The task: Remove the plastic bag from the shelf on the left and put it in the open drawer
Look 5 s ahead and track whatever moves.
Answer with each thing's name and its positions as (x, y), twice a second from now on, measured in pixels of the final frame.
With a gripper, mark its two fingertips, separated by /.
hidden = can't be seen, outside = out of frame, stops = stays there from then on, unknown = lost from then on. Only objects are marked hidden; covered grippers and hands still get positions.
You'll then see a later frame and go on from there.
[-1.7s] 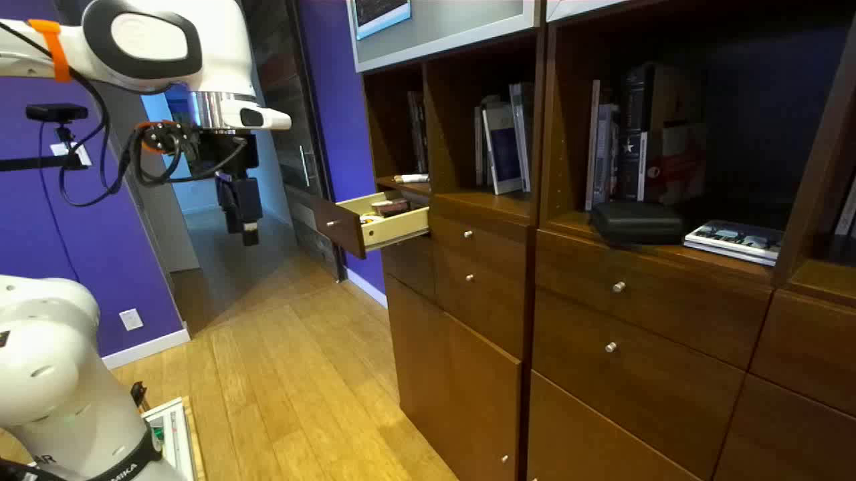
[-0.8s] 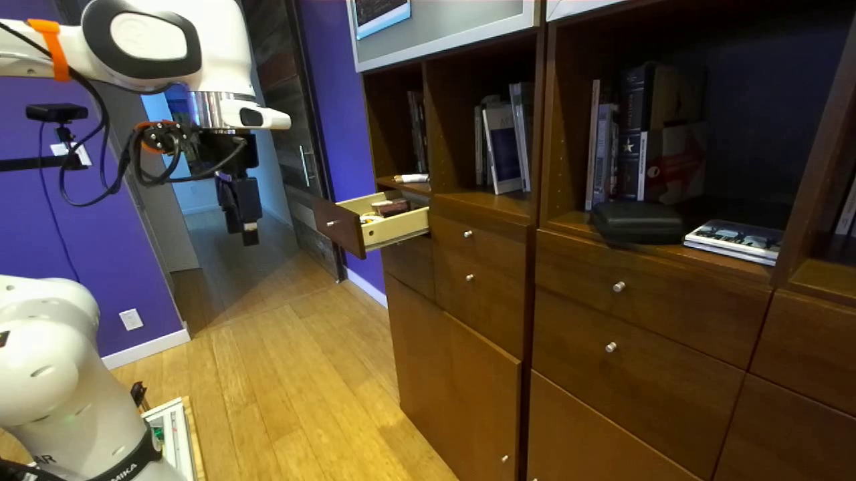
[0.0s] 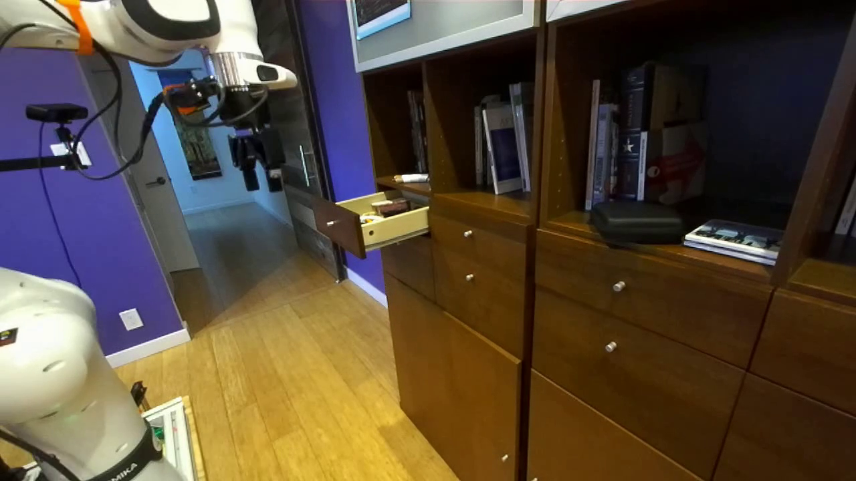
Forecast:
gripper: (277, 191)/(257, 190) (312, 155)/(290, 158) (344, 150)/(323, 149) (349, 150)/(327, 149) (363, 155)/(343, 152) (388, 162)/(372, 159) (407, 160)/(391, 160) (418, 162)/(402, 164) (430, 167)/(414, 169) stops

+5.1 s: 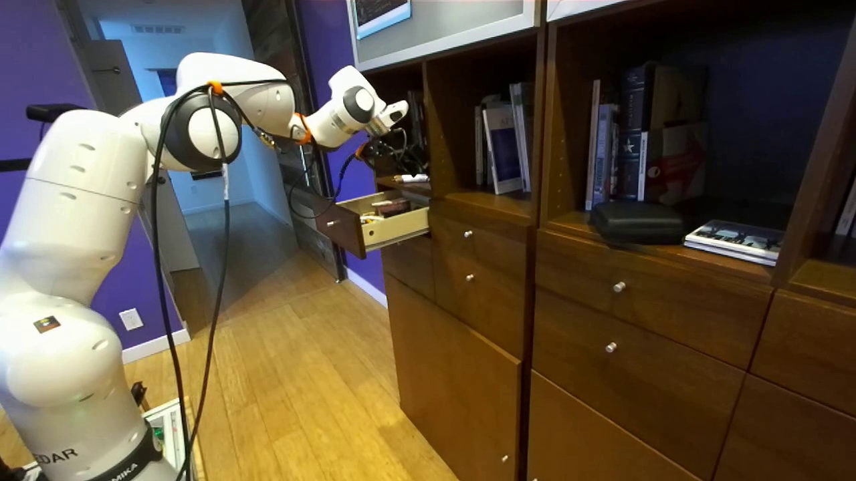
small purple plastic bag: (413, 175) (413, 175) (413, 175) (413, 175) (413, 175) (412, 174) (411, 173) (408, 172) (394, 172) (379, 172) (362, 179)
gripper: (431, 173)/(417, 174) (430, 171)/(424, 173) (436, 169)/(429, 171) (442, 172)/(433, 176) (439, 174)/(428, 176) (441, 172)/(431, 174) (439, 174)/(433, 173) (416, 165)/(410, 163) (392, 159)/(385, 159) (388, 164)/(379, 165) (365, 176)/(356, 175)

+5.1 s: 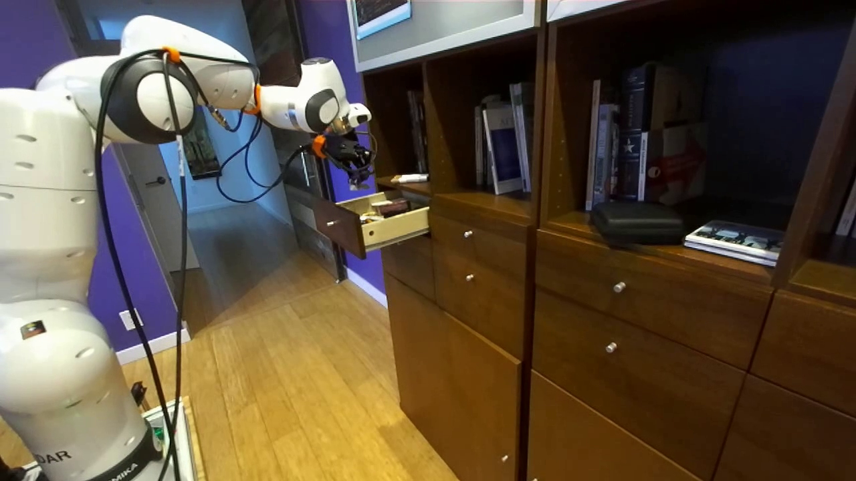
small purple plastic bag: (360, 180) (367, 192) (370, 207) (368, 206) (366, 205) (366, 208) stops
gripper: (364, 178)/(354, 177) (374, 193)/(364, 193) (376, 203)/(366, 204) (382, 206)/(371, 205) (370, 210)/(360, 210) (372, 215)/(362, 215) (375, 210)/(358, 210) (372, 185)/(348, 183) (350, 167)/(334, 161) (332, 145)/(323, 138) (328, 143)/(319, 137)

